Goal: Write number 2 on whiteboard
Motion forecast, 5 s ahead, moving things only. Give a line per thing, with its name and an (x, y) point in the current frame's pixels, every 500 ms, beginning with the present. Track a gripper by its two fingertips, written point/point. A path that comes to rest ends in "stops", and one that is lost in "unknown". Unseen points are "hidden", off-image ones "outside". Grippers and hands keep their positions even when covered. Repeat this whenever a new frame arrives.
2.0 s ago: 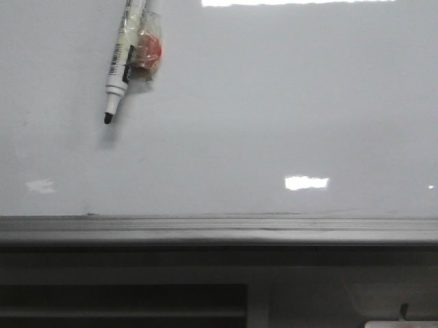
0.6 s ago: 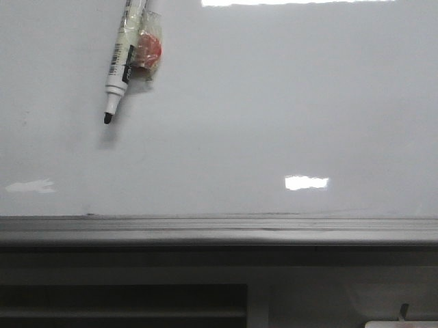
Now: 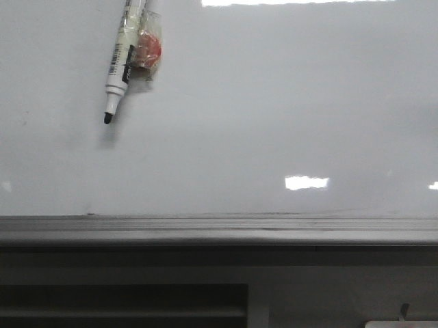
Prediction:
white marker with taped red magnet: (131, 49) (131, 49) (131, 49) (131, 49) (131, 51) (130, 46) (157, 46) (204, 52) (236, 38) (236, 40) (239, 31)
left gripper: outside outside (132, 30)/(85, 46) (141, 40)/(99, 54) (145, 56)/(114, 65) (141, 60)/(120, 58) (166, 62)/(149, 52) (211, 70)/(193, 56) (242, 60)/(224, 47) (243, 63)/(226, 49) (227, 22)/(200, 17)

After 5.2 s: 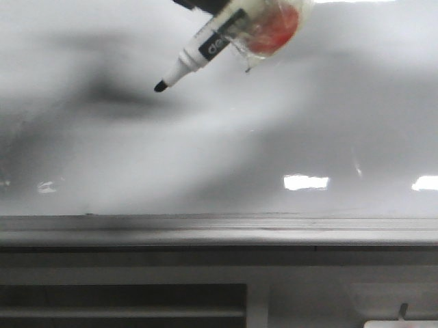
white marker with taped red magnet: (240, 27) hidden hidden (295, 15) (321, 49) (355, 69) (397, 33) (353, 16) (340, 16) (328, 16) (282, 10)
left gripper: (220, 7)/(190, 4) outside outside outside outside outside outside outside outside (361, 12)/(328, 5) (318, 5)/(291, 1)

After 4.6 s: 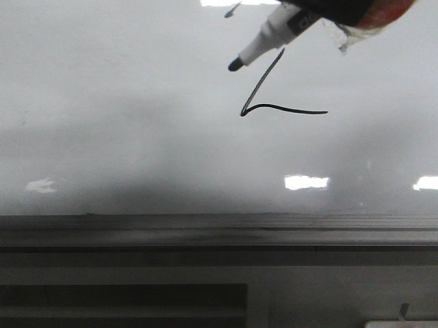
white marker with taped red magnet: (325, 16) (271, 8) (46, 8) (129, 23) (133, 22) (133, 23) stops
left gripper: (361, 12)/(328, 5) (307, 3)/(282, 0) outside (144, 20)/(118, 27) (161, 18)/(120, 25) outside outside outside outside outside outside

